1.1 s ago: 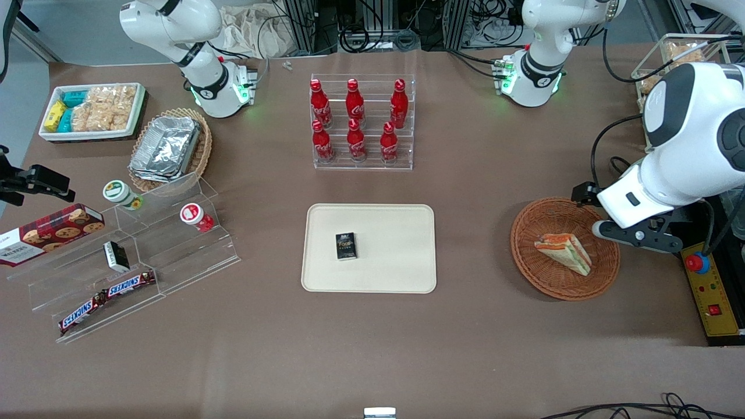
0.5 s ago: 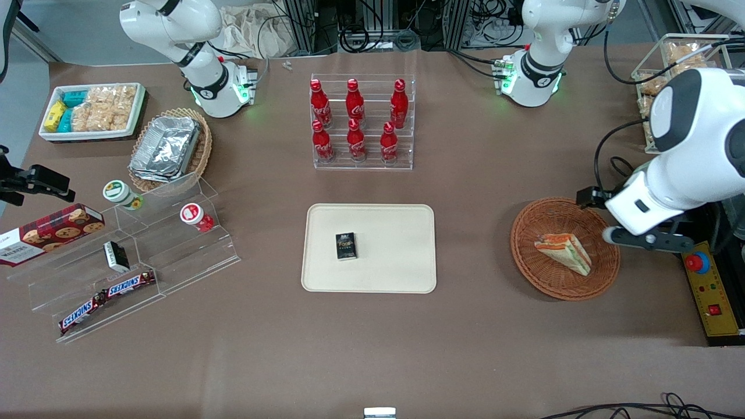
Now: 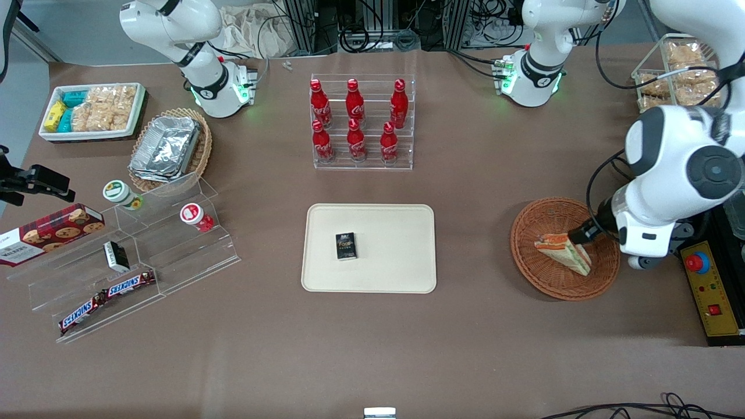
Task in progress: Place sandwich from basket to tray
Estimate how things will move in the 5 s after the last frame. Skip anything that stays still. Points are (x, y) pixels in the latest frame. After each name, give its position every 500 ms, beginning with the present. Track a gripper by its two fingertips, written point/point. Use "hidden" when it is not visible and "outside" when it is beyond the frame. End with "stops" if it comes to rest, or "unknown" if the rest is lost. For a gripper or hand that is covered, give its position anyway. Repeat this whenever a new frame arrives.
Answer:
wrapped triangular sandwich: (565, 253) (565, 253) (565, 253) (564, 252) (562, 249) (553, 244) (503, 223) hidden (417, 251) stops
gripper: (577, 241)/(605, 219) (573, 257)/(583, 227) (578, 259)/(584, 229) (572, 262)/(577, 231) (569, 254)/(571, 242) (561, 242)/(563, 237) (503, 214)/(509, 211) (433, 215)/(439, 215) (417, 243)/(422, 242) (409, 244)/(423, 241) (403, 233)/(433, 228)

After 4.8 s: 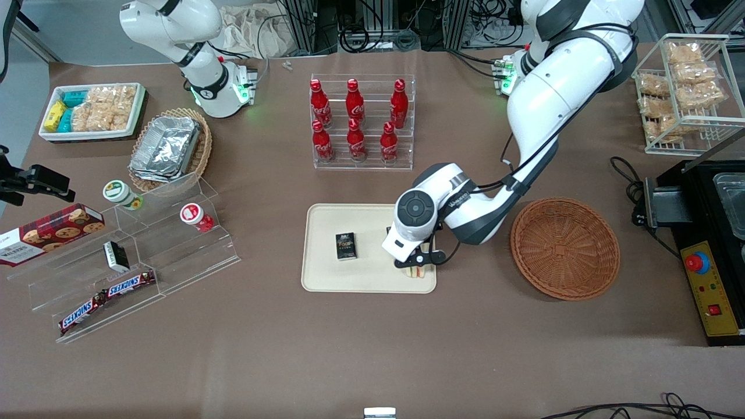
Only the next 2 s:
gripper: (403, 238)/(428, 234) (408, 242)/(439, 234) (464, 242)/(502, 234) (534, 211)/(577, 212) (574, 187)/(617, 194)

